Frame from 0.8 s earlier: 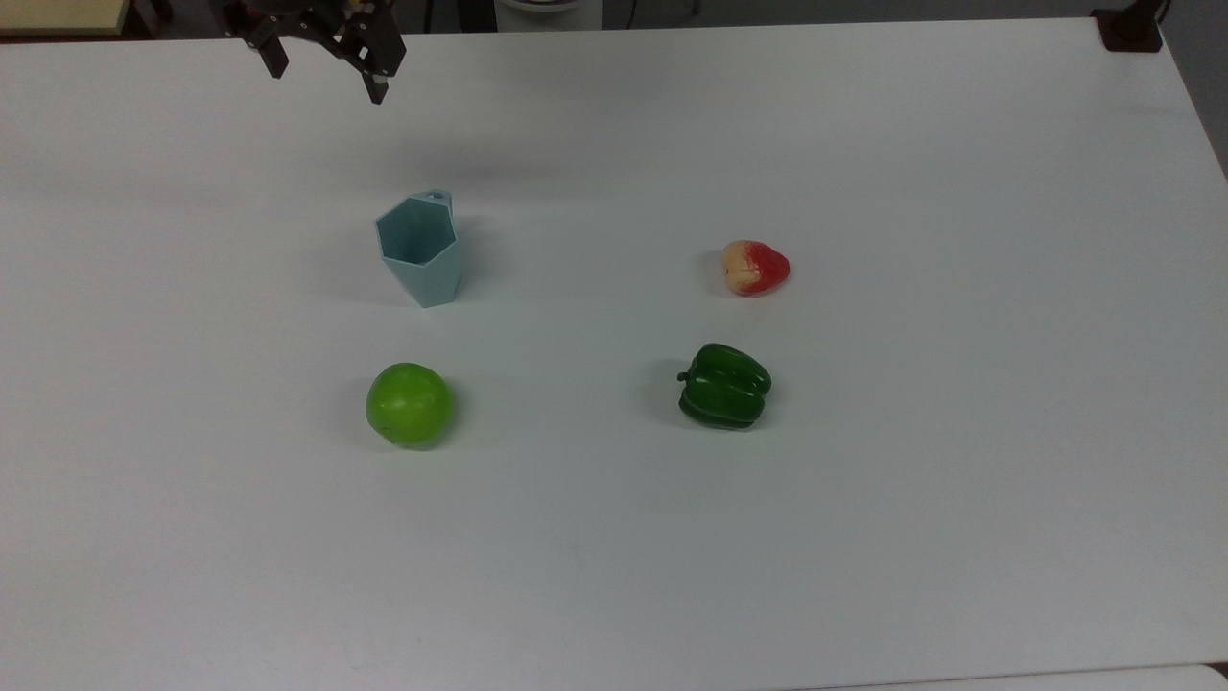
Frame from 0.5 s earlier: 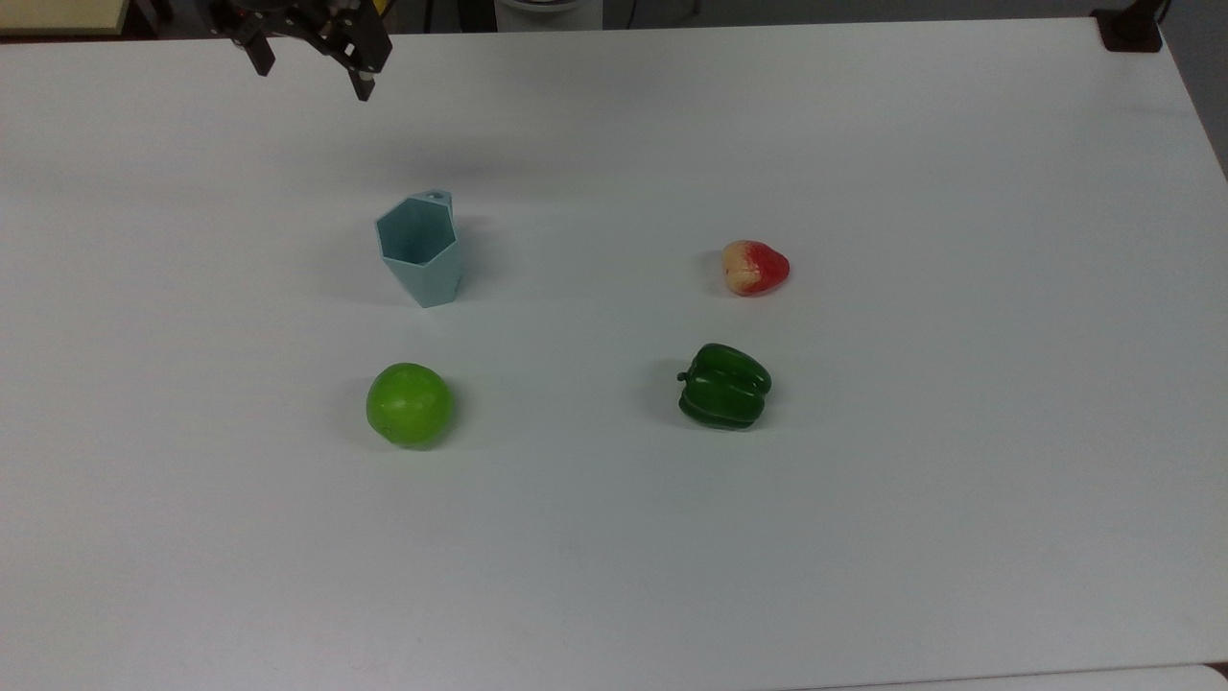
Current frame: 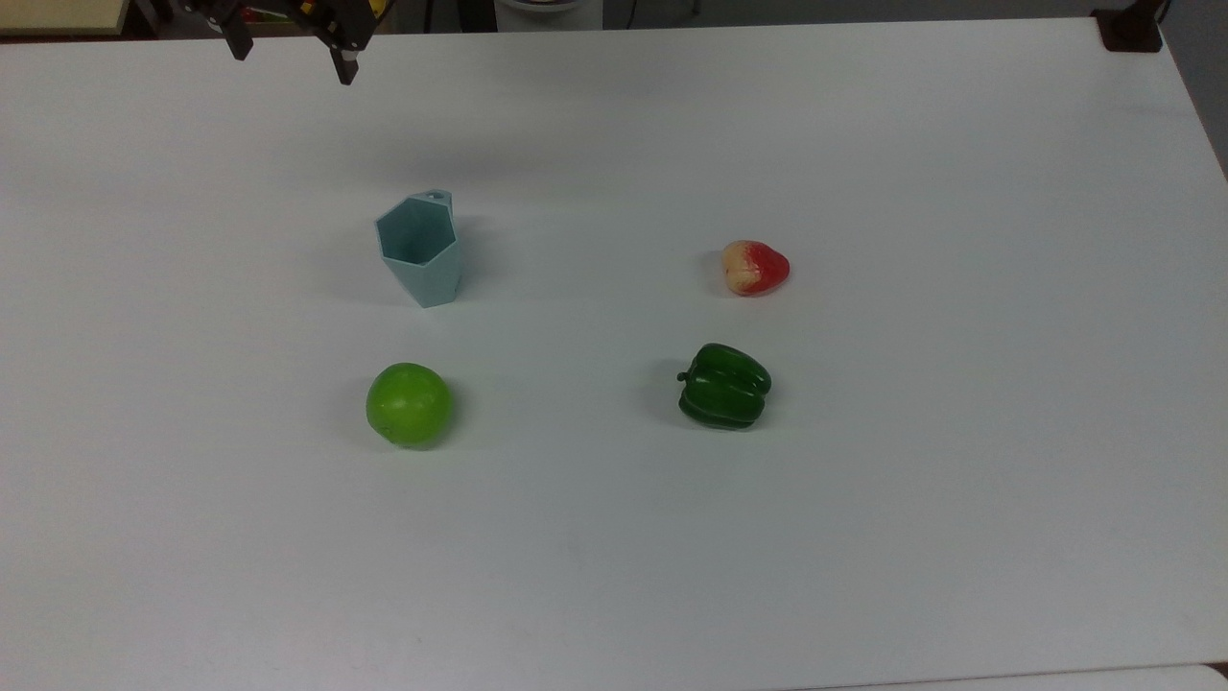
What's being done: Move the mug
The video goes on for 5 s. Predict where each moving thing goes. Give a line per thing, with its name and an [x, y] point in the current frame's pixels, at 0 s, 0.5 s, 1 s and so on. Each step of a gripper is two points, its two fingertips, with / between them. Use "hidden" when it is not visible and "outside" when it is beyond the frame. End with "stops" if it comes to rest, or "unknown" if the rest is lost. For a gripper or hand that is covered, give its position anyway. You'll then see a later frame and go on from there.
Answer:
light blue hexagonal mug: [420, 248] [420, 248] [420, 248] [420, 248] [420, 248] [420, 248] [421, 248] [424, 251] [428, 257] [413, 253] [317, 235]
gripper: [250, 56]/[346, 78] [292, 89]/[389, 105] [345, 133]/[440, 136] [366, 133]/[452, 143] [386, 161]/[459, 170] [402, 176]/[464, 184] [421, 194]/[475, 202] [436, 200]/[466, 205] [441, 202]/[460, 205] [435, 200]/[454, 203] [366, 184]/[386, 189]

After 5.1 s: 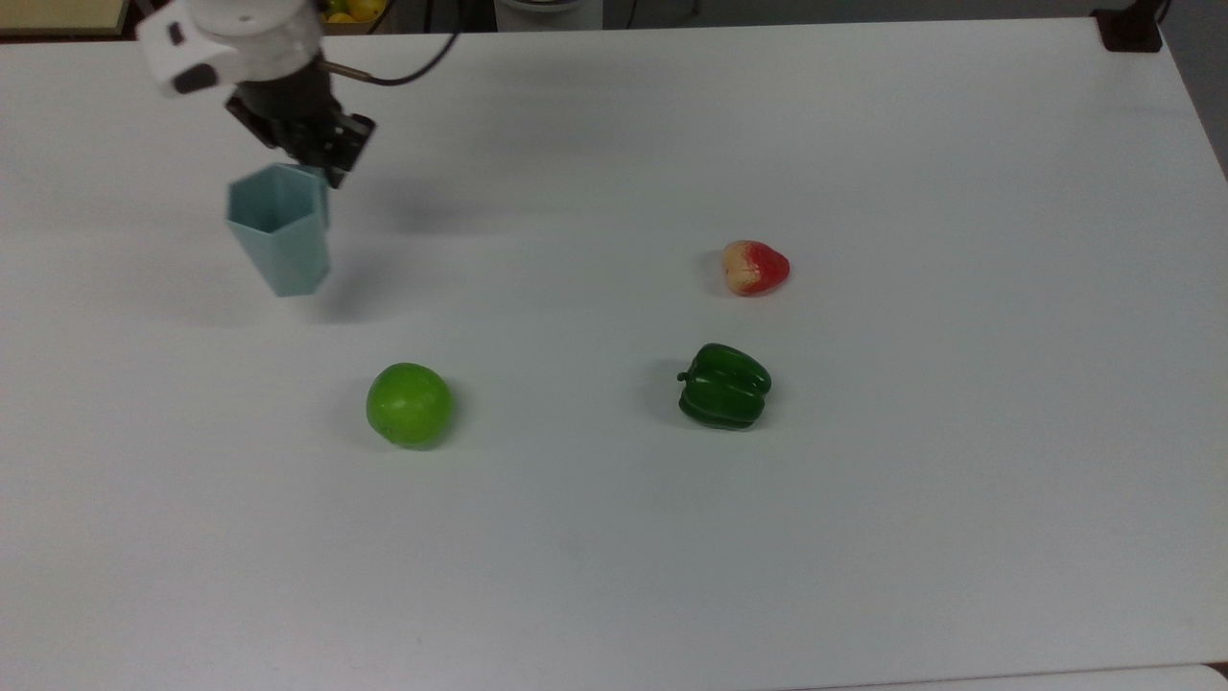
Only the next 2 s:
light blue hexagonal mug: [280, 228] [171, 234] [175, 254] stops
gripper: [320, 175]/[339, 181] [216, 183]/[234, 190] [219, 202]/[236, 210] [195, 193]/[253, 217] [238, 145]/[320, 170]

